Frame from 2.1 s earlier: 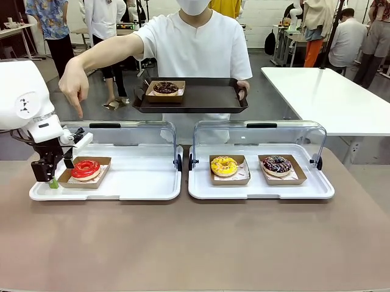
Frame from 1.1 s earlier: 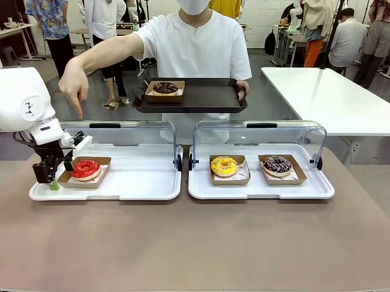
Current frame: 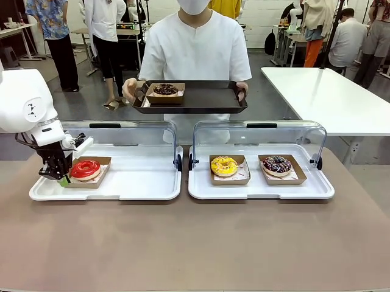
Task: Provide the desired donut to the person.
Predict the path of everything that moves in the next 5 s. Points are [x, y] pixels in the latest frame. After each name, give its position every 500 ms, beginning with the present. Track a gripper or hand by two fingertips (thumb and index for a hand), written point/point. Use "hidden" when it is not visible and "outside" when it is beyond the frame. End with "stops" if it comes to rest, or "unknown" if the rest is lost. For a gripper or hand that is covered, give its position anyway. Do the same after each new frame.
red glazed donut in paper box: [85, 172] [73, 161] [61, 150] [49, 139] [44, 130] [40, 122] [39, 115] [49, 93] [111, 64] [175, 62] [192, 82]
chocolate donut in paper box: [166, 93] [165, 93] [165, 93] [164, 92] [161, 93] [158, 94] [153, 99] [149, 103] stops
black serving tray with handles: [190, 97] [190, 97] [189, 97] [189, 97] [187, 97] [185, 98] [182, 103] [178, 107] [176, 106] stops
human hand on the left: [139, 86]/[134, 99] [141, 86]/[136, 99] [143, 87]/[137, 98] [144, 87]/[139, 97] [141, 87]/[135, 98] [138, 88]/[131, 99] [133, 92]/[126, 103] [128, 95]/[120, 107] stops
human hand on the right: [237, 84]/[239, 97] [237, 84]/[239, 97] [236, 84]/[239, 97] [236, 83]/[238, 97] [235, 83]/[238, 97] [235, 83]/[238, 98] [234, 87]/[238, 102] [233, 91]/[237, 106] stops
robot's left gripper: [65, 184]/[66, 184] [66, 184]/[66, 184] [59, 173]/[59, 172] [16, 145]/[16, 145] outside/[0, 122] [0, 120]/[1, 120] [1, 121]/[1, 120] [2, 90]/[2, 90] [69, 58]/[70, 57] [150, 60]/[150, 60] [175, 80]/[175, 80]

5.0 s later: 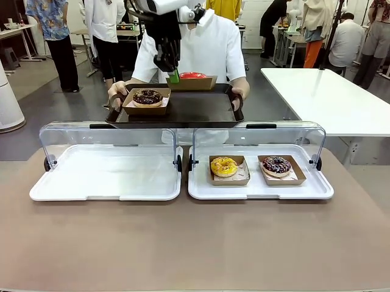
red glazed donut in paper box: [192, 82] [196, 91] [197, 96] [197, 99] [196, 100] [195, 100] [195, 98] [198, 95] [200, 93] [203, 89] [207, 85]
chocolate donut in paper box: [147, 101] [146, 102] [146, 101] [146, 100] [145, 101] [145, 101] [145, 99] [148, 96] [151, 93] [156, 89] [163, 85]
black serving tray with handles: [175, 106] [174, 106] [174, 106] [174, 105] [174, 106] [173, 106] [173, 104] [176, 100] [179, 98] [184, 94] [188, 89]
human hand on the left: [126, 94]/[118, 106] [126, 94]/[118, 106] [126, 94]/[118, 106] [126, 93]/[118, 105] [126, 94]/[118, 106] [126, 94]/[118, 106] [126, 93]/[118, 104] [127, 89]/[120, 101] [129, 87]/[122, 98] [135, 83]/[129, 94] [144, 80]/[137, 89]
human hand on the right: [232, 89]/[235, 105] [232, 90]/[234, 105] [231, 89]/[234, 104] [231, 89]/[234, 104] [230, 89]/[233, 104] [230, 90]/[232, 105] [230, 88]/[233, 102] [231, 83]/[235, 98] [232, 80]/[237, 95] [234, 78]/[239, 92] [236, 77]/[241, 89]
robot's left gripper: [175, 80]/[175, 80] [182, 92]/[182, 92] [183, 99]/[183, 99] [177, 104]/[185, 92] [178, 105]/[185, 94] [174, 104]/[185, 90] [149, 89]/[164, 77] [59, 93]/[86, 80] [21, 116]/[51, 99] [26, 116]/[56, 99] [26, 120]/[52, 100]

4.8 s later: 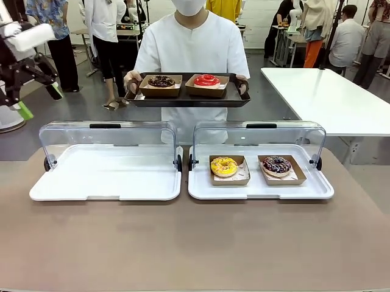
red glazed donut in paper box: [207, 85] [211, 88] [225, 88] [253, 81] [277, 77] [292, 79] [307, 82] [316, 90] [324, 97] stops
chocolate donut in paper box: [161, 85] [169, 89] [189, 91] [224, 88] [260, 86] [289, 89] [318, 92] [329, 100] [337, 108] stops
black serving tray with handles: [188, 90] [194, 92] [212, 94] [243, 88] [272, 85] [293, 86] [315, 88] [325, 97] [333, 105] stops
human hand on the left: [141, 80]/[134, 90] [149, 84]/[144, 93] [165, 88]/[164, 97] [198, 87]/[203, 95] [239, 88]/[246, 95] [280, 94]/[280, 100] [320, 100]/[314, 105] [333, 109]/[328, 114] [342, 115]/[339, 120] stops
human hand on the right: [236, 77]/[242, 89] [236, 80]/[242, 91] [243, 80]/[249, 89] [250, 74]/[256, 79] [253, 70]/[258, 75] [271, 71]/[271, 76] [289, 72]/[283, 77] [301, 81]/[296, 85] [309, 89]/[304, 91] stops
robot's left gripper: [30, 118]/[58, 100] [11, 118]/[34, 95] [13, 129]/[33, 114] [15, 125]/[32, 112] stops

